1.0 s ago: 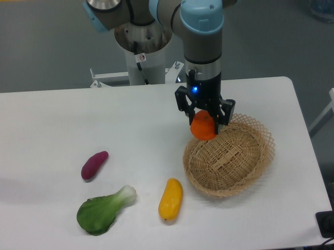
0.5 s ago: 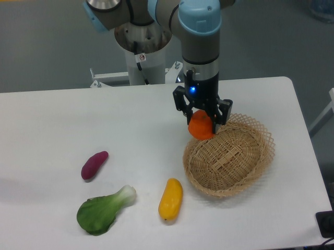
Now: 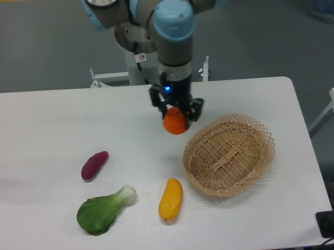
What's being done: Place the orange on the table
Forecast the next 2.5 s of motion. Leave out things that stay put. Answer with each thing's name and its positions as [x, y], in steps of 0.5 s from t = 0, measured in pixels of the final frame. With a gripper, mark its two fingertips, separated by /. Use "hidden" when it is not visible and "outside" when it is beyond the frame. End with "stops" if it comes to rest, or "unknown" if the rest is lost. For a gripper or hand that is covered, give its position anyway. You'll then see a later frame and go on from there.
orange: [176, 121] [139, 134] [130, 147] [127, 152] [125, 152] [128, 153]
gripper: [187, 126]/[169, 119] [145, 138]/[128, 131] [137, 154]/[122, 148] [136, 156]/[120, 150] [136, 155]/[118, 149] [138, 156]/[116, 148]

